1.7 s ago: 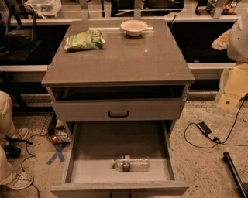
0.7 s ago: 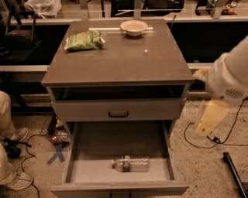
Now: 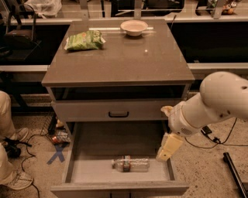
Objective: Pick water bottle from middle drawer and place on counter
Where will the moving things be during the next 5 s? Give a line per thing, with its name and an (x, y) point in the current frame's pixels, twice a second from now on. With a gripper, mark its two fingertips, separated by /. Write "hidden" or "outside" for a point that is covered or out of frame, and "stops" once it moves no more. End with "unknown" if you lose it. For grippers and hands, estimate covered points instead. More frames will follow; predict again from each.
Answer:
gripper with yellow fingers: (158, 160)/(162, 109) (156, 158)/(161, 108) (152, 162)/(157, 115) (146, 168)/(151, 125) (139, 172)/(146, 132) (133, 176)/(142, 138) (129, 177)/(138, 141) (127, 177)/(134, 143) (125, 175)/(131, 147) (123, 170)/(127, 153) (123, 170)/(126, 156)

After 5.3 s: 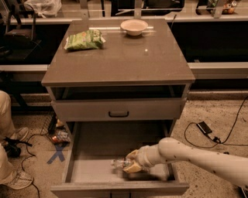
clear plastic water bottle: (131, 165) (142, 158) (157, 145) (163, 138) (169, 130) (180, 113) (184, 106) (188, 96) (199, 73) (194, 56) (177, 47)
gripper with yellow fingers: (124, 170)/(126, 157) (135, 162)/(137, 148) (149, 151)/(150, 136) (155, 144)/(156, 128) (161, 137)/(162, 121) (170, 120)/(171, 102) (174, 113)/(175, 95) (177, 103)/(179, 85) (187, 79)/(191, 60) (183, 61)/(188, 43) (165, 51)/(171, 33)

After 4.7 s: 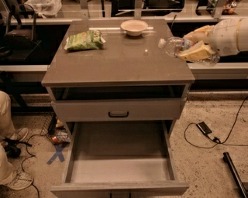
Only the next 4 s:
clear plastic water bottle: (189, 51) (171, 45) (158, 45) (152, 50) (146, 51) (142, 52) stops
gripper with yellow fingers: (178, 56)/(183, 38) (159, 49)/(165, 31) (147, 49)/(154, 32) (140, 53)/(147, 38) (135, 54)/(142, 40) (131, 55)/(139, 41) (130, 56)/(141, 38) (130, 61)/(149, 33) (135, 61)/(154, 32)

